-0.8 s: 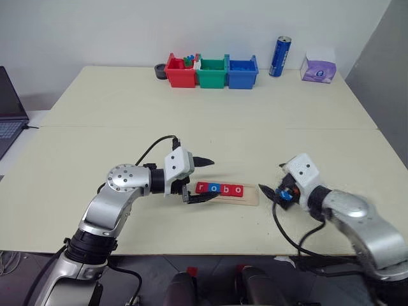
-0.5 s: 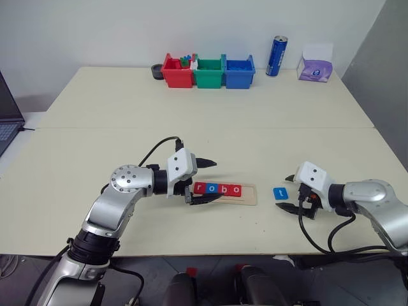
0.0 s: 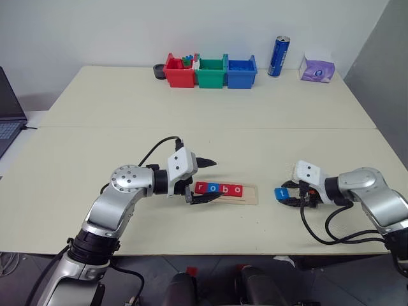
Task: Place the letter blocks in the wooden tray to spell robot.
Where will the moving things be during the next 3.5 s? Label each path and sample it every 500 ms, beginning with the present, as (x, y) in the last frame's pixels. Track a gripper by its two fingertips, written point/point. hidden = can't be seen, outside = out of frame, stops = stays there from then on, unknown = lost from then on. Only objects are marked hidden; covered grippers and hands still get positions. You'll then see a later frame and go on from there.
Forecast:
blue t block: (282, 193) (263, 190) (255, 191) (249, 191) (249, 191) (249, 191) (248, 190) (245, 191)
left gripper: (217, 164)/(224, 193) (196, 163)/(201, 191) (197, 165)/(203, 193) (198, 166)/(205, 195) (199, 166)/(205, 195) stops
right gripper: (281, 185)/(279, 201) (265, 184)/(263, 197) (257, 184)/(255, 198) (250, 183)/(249, 200) (248, 179)/(247, 205) (259, 181)/(259, 186) (256, 184)/(256, 188) (251, 187)/(251, 189)

